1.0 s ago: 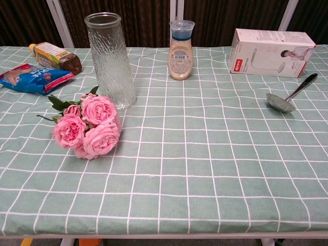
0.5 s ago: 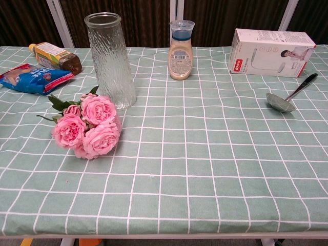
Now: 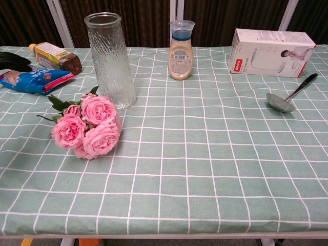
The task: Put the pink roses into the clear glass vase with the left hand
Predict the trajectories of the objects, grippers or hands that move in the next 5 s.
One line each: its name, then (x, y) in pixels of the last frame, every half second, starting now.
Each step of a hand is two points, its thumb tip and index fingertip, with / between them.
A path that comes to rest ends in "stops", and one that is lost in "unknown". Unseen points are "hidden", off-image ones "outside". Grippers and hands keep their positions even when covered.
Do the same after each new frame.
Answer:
pink rose bouquet: (85, 124) (85, 124) (85, 124) (86, 126) (88, 128) (77, 125) (18, 59) hidden hidden hidden (88, 1)
left five-fingered robot hand: (0, 141)/(32, 69) (32, 149)/(84, 86) (56, 150)/(107, 96) (67, 151)/(113, 101) (78, 154)/(119, 112) (77, 143)/(103, 109) (3, 78)/(28, 34) outside outside outside outside

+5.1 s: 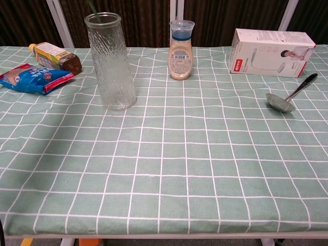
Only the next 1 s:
pink rose bouquet: (88, 1) (92, 13) (95, 19)

